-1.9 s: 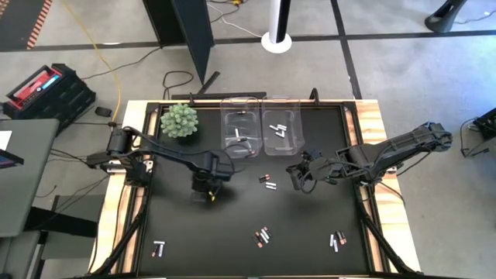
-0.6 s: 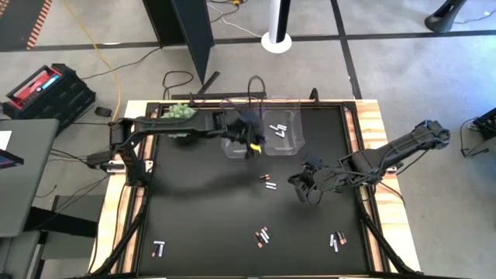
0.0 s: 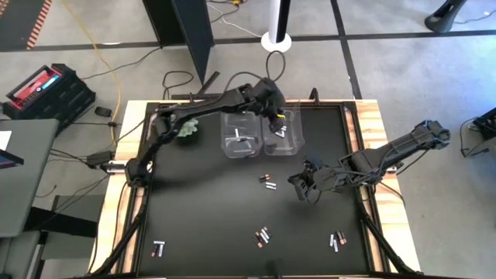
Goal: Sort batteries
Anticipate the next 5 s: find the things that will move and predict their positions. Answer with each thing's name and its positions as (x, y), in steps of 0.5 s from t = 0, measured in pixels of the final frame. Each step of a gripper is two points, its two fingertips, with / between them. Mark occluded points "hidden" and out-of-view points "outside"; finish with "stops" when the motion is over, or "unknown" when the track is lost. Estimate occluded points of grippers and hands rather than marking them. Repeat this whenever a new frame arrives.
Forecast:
left gripper: (281, 122)/(282, 119) (279, 133)/(281, 129) (279, 133)/(281, 130) (278, 134)/(281, 129) (277, 136)/(280, 129) (276, 140)/(278, 133) (274, 144)/(276, 136) (259, 167)/(259, 160) (234, 181)/(233, 174) (213, 177)/(212, 171) (211, 177)/(209, 171)
right gripper: (288, 182)/(288, 179) (288, 182)/(288, 179) (289, 182)/(288, 179) (289, 182)/(288, 179) (289, 182)/(288, 179) (289, 181)/(289, 178) (289, 180)/(289, 177) (288, 181)/(288, 178) (283, 186)/(283, 182) (275, 192)/(275, 186) (271, 192)/(271, 185)

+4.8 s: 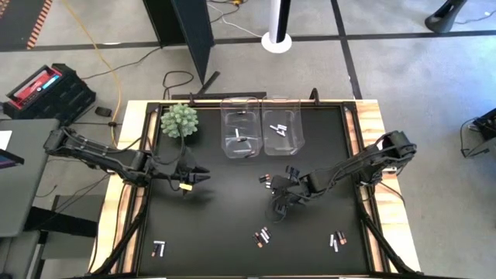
right gripper: (272, 193)/(272, 185) (270, 191)/(270, 184) (268, 190)/(268, 184) (269, 189)/(269, 184) (269, 189)/(269, 185) (269, 189)/(269, 185) (270, 186)/(270, 182) (272, 166)/(272, 162) (273, 134)/(274, 131) stops

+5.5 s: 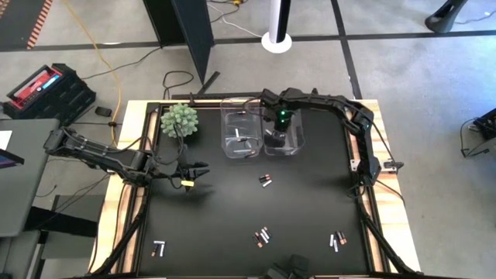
right gripper: (270, 134)/(272, 129) (280, 127)/(282, 122) (289, 120)/(291, 115) (274, 152)/(274, 147) (266, 181)/(263, 175) (267, 187)/(264, 181) (268, 186)/(265, 181) (268, 186)/(265, 181) (268, 185)/(266, 182) (269, 184)/(267, 181) (275, 169)/(274, 166)

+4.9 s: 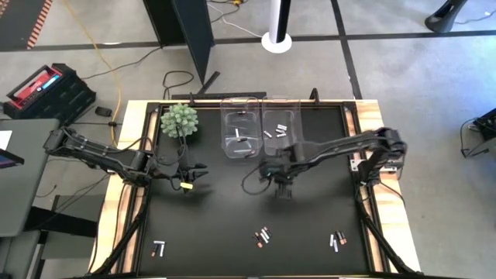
left gripper: (208, 172)/(207, 166) (208, 171)/(207, 165) (208, 174)/(207, 168) (208, 175)/(208, 169) (208, 175)/(208, 169) (208, 175)/(208, 169) (208, 175)/(208, 169) (208, 177)/(208, 171) (208, 179)/(208, 173) (206, 183)/(206, 177) (206, 183)/(206, 177)
right gripper: (272, 177)/(270, 174) (287, 136)/(287, 133) (281, 127)/(281, 124) (279, 127)/(279, 123) (281, 127)/(281, 122) (284, 119)/(285, 115) (288, 112)/(289, 107) (278, 144)/(277, 138) (267, 175)/(265, 170) (265, 180)/(263, 174) (264, 181)/(262, 175)

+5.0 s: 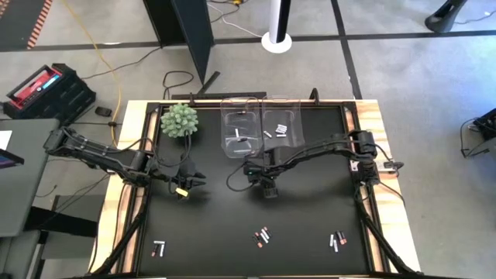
right gripper: (264, 181)/(262, 175) (265, 181)/(263, 176) (265, 181)/(263, 177) (265, 180)/(263, 176) (263, 179)/(261, 174) (266, 183)/(263, 177) (266, 181)/(264, 178) (265, 177)/(263, 174) (264, 174)/(262, 171) (256, 160)/(255, 157) (244, 139)/(243, 136)

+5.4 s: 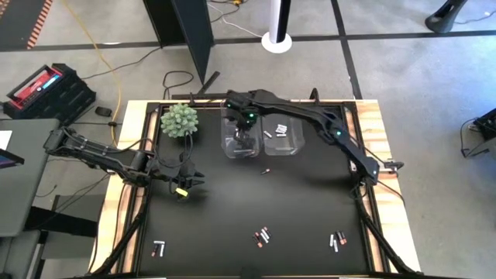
right gripper: (234, 122)/(233, 119) (233, 124)/(233, 121) (233, 125)/(232, 120) (234, 122)/(233, 117) (249, 125)/(248, 120) (266, 130)/(265, 125) (269, 142)/(268, 137) (268, 157)/(266, 151) (268, 171)/(265, 165) (267, 174)/(263, 169) (266, 175)/(262, 171)

